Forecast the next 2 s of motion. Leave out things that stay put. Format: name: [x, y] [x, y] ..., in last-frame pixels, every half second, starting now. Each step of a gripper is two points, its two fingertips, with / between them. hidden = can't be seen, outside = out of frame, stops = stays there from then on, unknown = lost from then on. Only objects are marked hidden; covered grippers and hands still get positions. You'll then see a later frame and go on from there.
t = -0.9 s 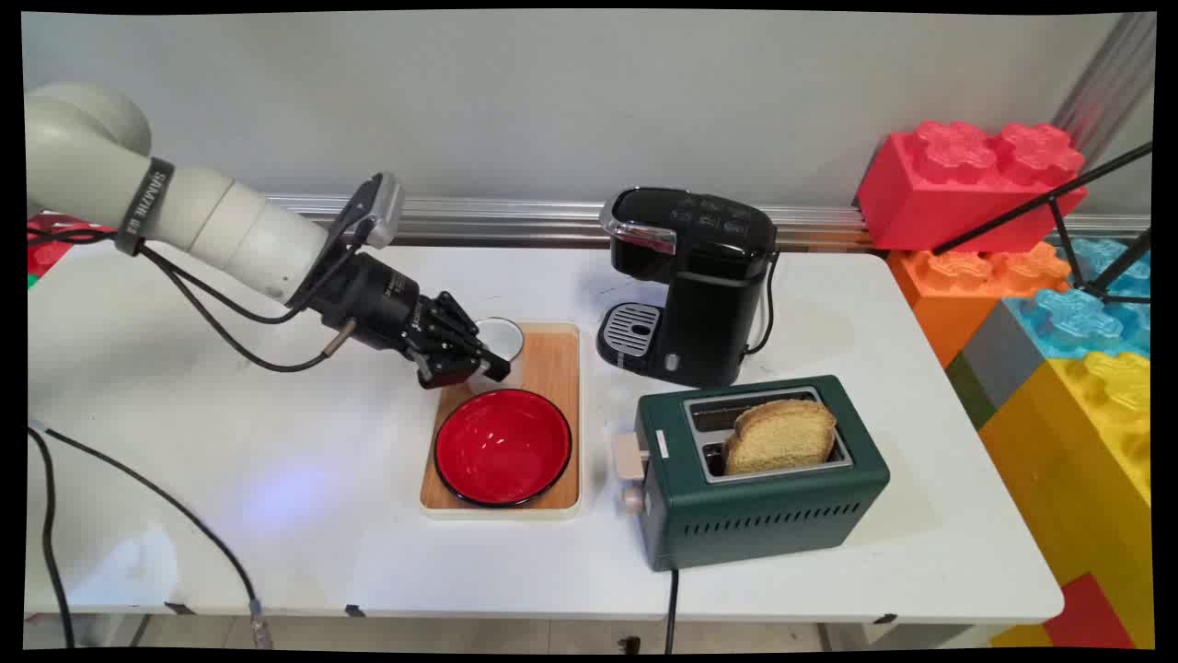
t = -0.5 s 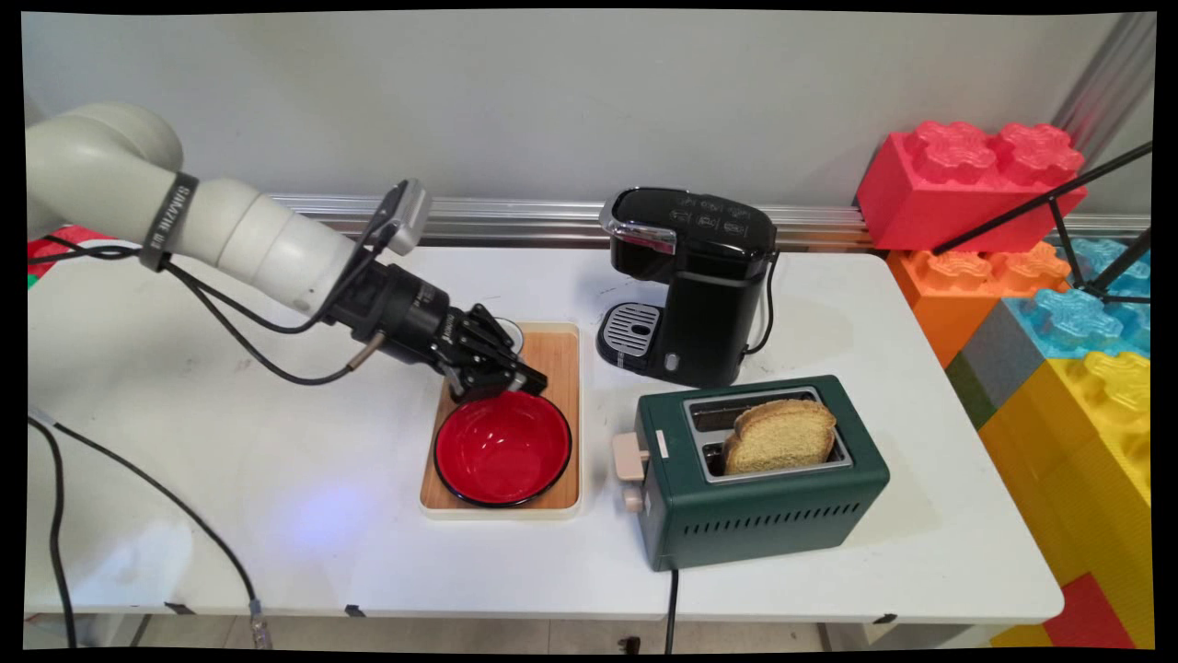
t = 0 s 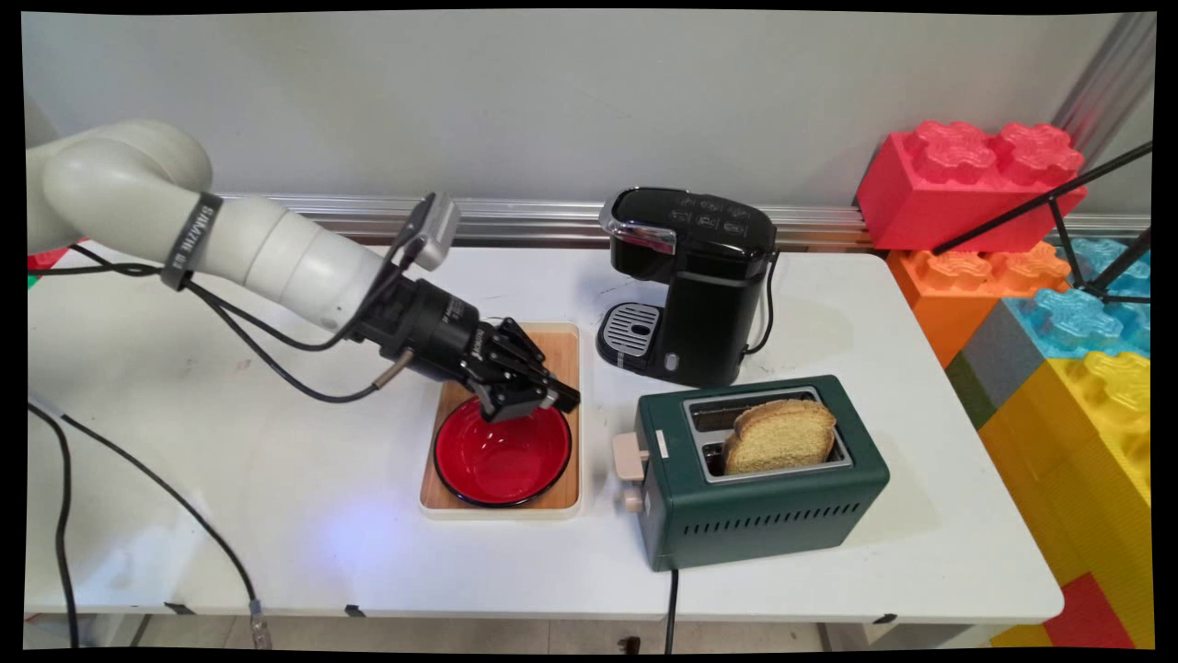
robot gripper: [580, 396]/[574, 407] [611, 418]/[605, 429] [631, 438]/[626, 449] [638, 457]/[633, 468] [635, 464]/[630, 475]

